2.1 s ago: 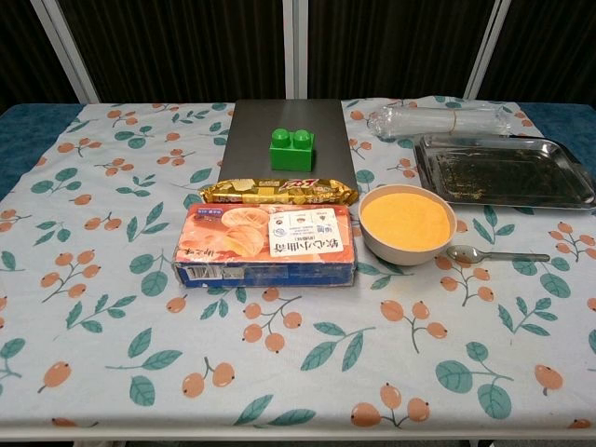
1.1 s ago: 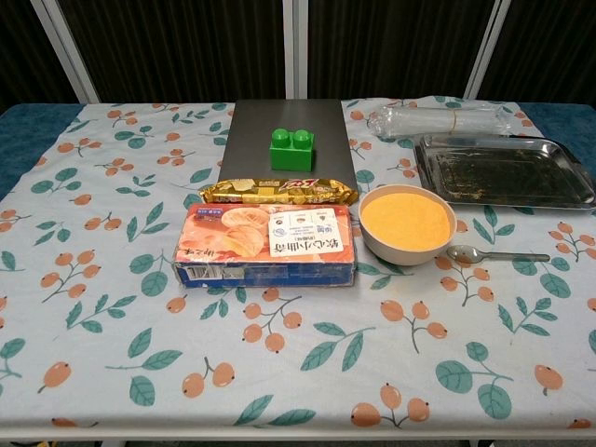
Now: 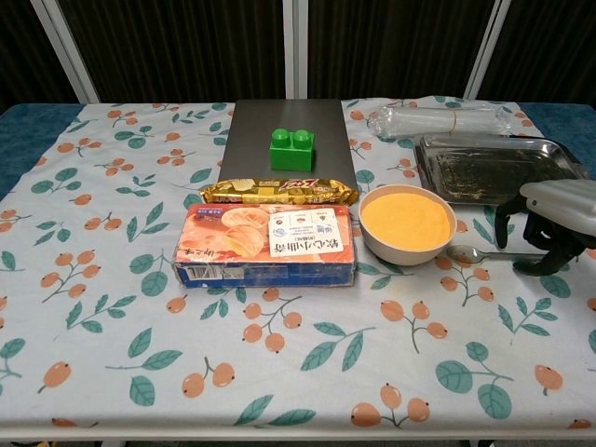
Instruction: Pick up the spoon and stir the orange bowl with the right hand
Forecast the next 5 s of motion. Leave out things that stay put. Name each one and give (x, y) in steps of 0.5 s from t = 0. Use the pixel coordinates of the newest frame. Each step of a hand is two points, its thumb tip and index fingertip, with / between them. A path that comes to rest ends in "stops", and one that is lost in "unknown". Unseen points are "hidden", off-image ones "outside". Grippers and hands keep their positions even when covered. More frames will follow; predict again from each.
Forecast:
translucent gray plastic spoon: (494, 255) (494, 255) (505, 246) (486, 216) (427, 198) (408, 206) (408, 206) (408, 205) (412, 202) (421, 195) (432, 170)
right robot hand: (514, 267)/(502, 247) (506, 265)/(498, 251) (510, 254)/(505, 245) (490, 223)/(485, 217) (436, 204)/(424, 195) (428, 204)/(411, 190) (433, 200)/(418, 185) (424, 209)/(414, 196) (428, 205)/(420, 196) (435, 193)/(427, 187) (461, 162)/(432, 156)

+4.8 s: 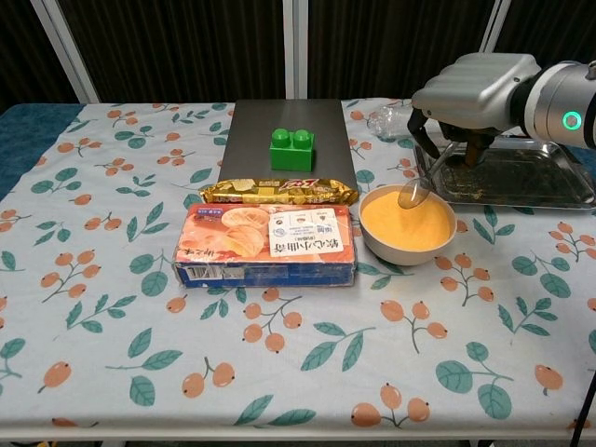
translucent gray plastic spoon: (435, 168) (428, 173) (411, 192) (424, 168) (419, 183) (399, 194) (416, 173) (418, 179) (403, 179) (394, 200) (423, 182)
right robot hand: (468, 164)/(436, 156) (449, 160)/(426, 156) (431, 181)/(410, 177) (450, 156)/(424, 148) (436, 172)/(414, 168) (417, 181)/(396, 177) (440, 156)/(413, 154) (436, 170)/(414, 166) (420, 171)/(399, 167) (413, 193)/(392, 189) (438, 175)/(417, 171)

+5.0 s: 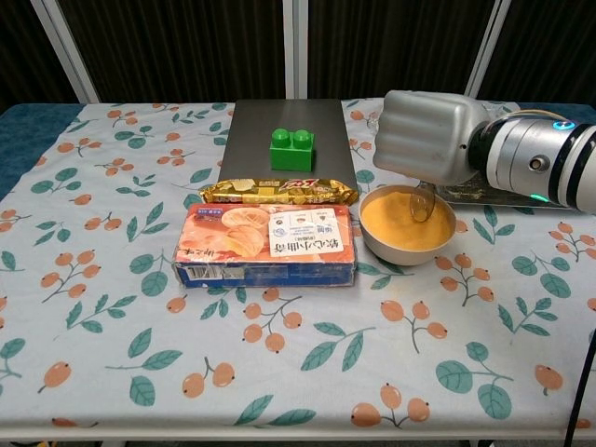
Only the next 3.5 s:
translucent gray plastic spoon: (423, 182) (415, 155) (424, 158) (415, 162) (423, 166) (453, 134) (493, 156) (500, 172)
right robot hand: (438, 175)/(417, 171) (431, 153)/(410, 148) (435, 157)/(414, 154) (430, 162)/(409, 157) (440, 164)/(418, 159) (487, 136)/(461, 121) (524, 161)/(501, 146) (539, 179)/(515, 155)

